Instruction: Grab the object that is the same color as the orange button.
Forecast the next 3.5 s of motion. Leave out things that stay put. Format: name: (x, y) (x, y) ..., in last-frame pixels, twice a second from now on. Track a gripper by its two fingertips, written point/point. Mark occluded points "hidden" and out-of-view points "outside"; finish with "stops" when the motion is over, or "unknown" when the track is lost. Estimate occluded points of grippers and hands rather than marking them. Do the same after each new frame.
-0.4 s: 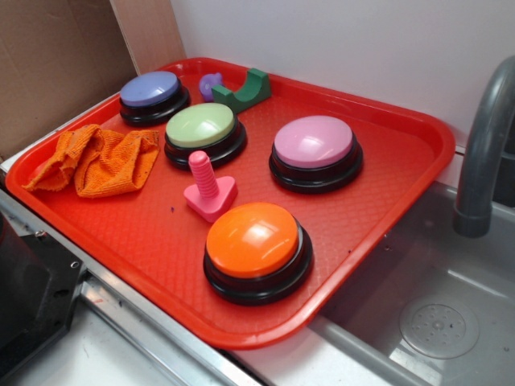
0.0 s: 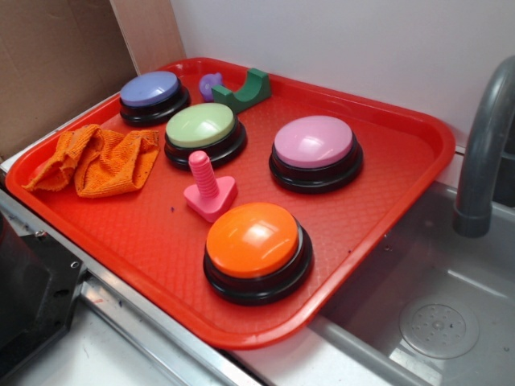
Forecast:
orange cloth: (97, 162) (97, 162) (97, 162) (97, 162) (95, 165) (94, 157) (94, 150) (93, 142)
robot's right gripper: outside outside/(28, 21) (0, 69)/(55, 69) (33, 124)/(83, 124) (73, 159)/(116, 159) (79, 166)/(113, 166) (83, 167)/(104, 167) (77, 152)/(94, 153)

